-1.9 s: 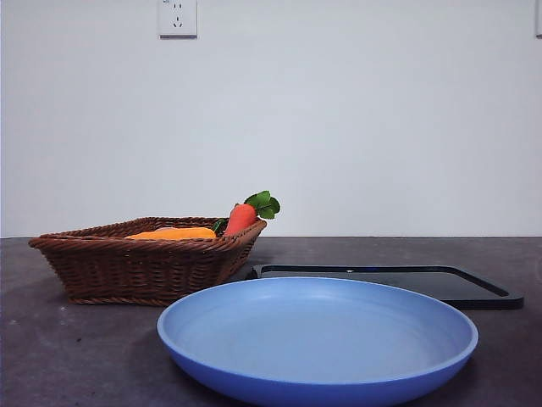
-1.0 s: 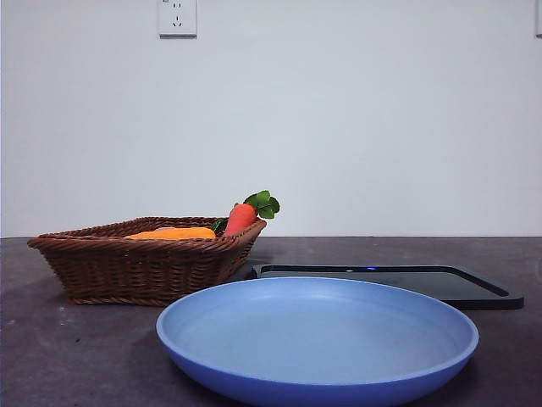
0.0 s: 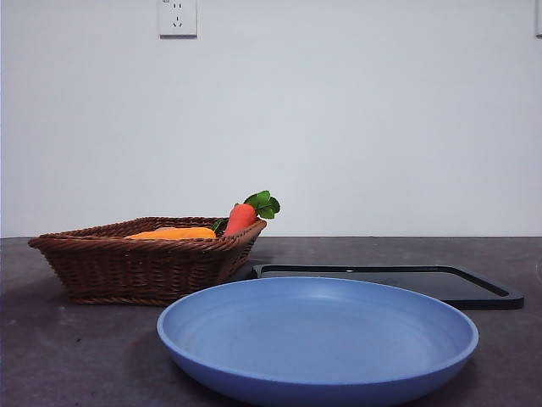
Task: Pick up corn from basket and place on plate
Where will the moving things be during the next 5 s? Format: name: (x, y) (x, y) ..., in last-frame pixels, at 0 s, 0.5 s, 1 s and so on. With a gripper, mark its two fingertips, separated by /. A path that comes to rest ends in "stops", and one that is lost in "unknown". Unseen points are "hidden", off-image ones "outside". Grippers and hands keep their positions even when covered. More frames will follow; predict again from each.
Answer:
blue plate: (317, 341) (317, 341) (317, 341) (317, 341) (325, 340) (351, 264) (368, 152) (380, 141) (385, 137) (383, 173) (353, 223)
orange corn cob: (170, 240) (170, 240) (170, 240) (170, 240) (170, 240) (170, 240) (171, 240) (172, 241) (175, 241) (181, 188) (241, 116)
left gripper: outside outside (0, 85)/(21, 37) (0, 85)/(21, 37) (1, 99)/(36, 51) (49, 135)/(97, 102) (132, 184)/(173, 179) (148, 228)/(184, 227) (158, 248)/(184, 248) (163, 192)/(189, 191) (215, 118)/(251, 111)
right gripper: outside outside (418, 232)/(464, 260) (413, 277)/(439, 293) (418, 311)/(427, 317) (441, 234)/(448, 238) (466, 137)/(473, 142) (481, 127)/(488, 132) (488, 123)/(495, 128) (479, 155)/(486, 160) (445, 213)/(451, 217)

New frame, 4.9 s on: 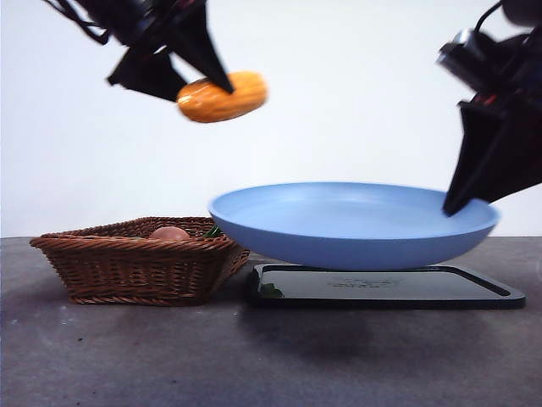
blue plate: (354, 226) (349, 214) (353, 224) (364, 238) (370, 253) (363, 268) stops
orange corn cob: (222, 98) (313, 185) (338, 199) (355, 222) (365, 243) (359, 257) stops
left gripper: (196, 100)/(232, 92) (284, 188)/(322, 184) (292, 195)/(335, 192) (290, 113)/(329, 84) (288, 51)/(325, 4) (286, 53)/(324, 5) (279, 55)/(317, 8) (274, 59)/(309, 14) (280, 50)/(296, 30) (268, 41)/(273, 35) (249, 36)/(254, 31)
right gripper: (447, 213)/(453, 217) (439, 212)/(445, 216) (442, 217)/(448, 221) (446, 234)/(451, 238) (446, 253)/(451, 257) (437, 258)/(450, 264) (443, 175)/(473, 194) (451, 54)/(481, 80) (449, 104)/(465, 117) (438, 126)/(446, 132) (420, 112)/(428, 118)

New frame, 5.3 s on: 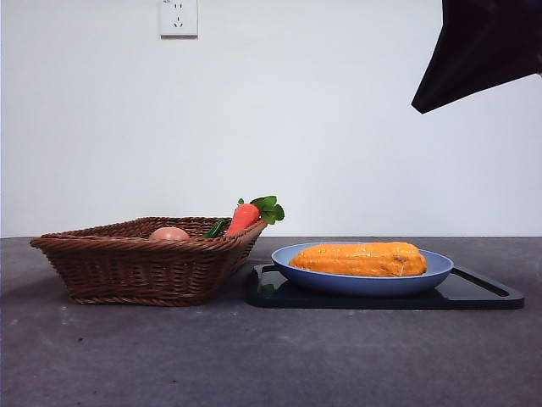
right gripper: (413, 107)/(421, 113) (403, 94)/(410, 100) (401, 92)/(409, 98) (419, 80)/(426, 86) (463, 47)/(470, 53) outside outside outside outside outside outside

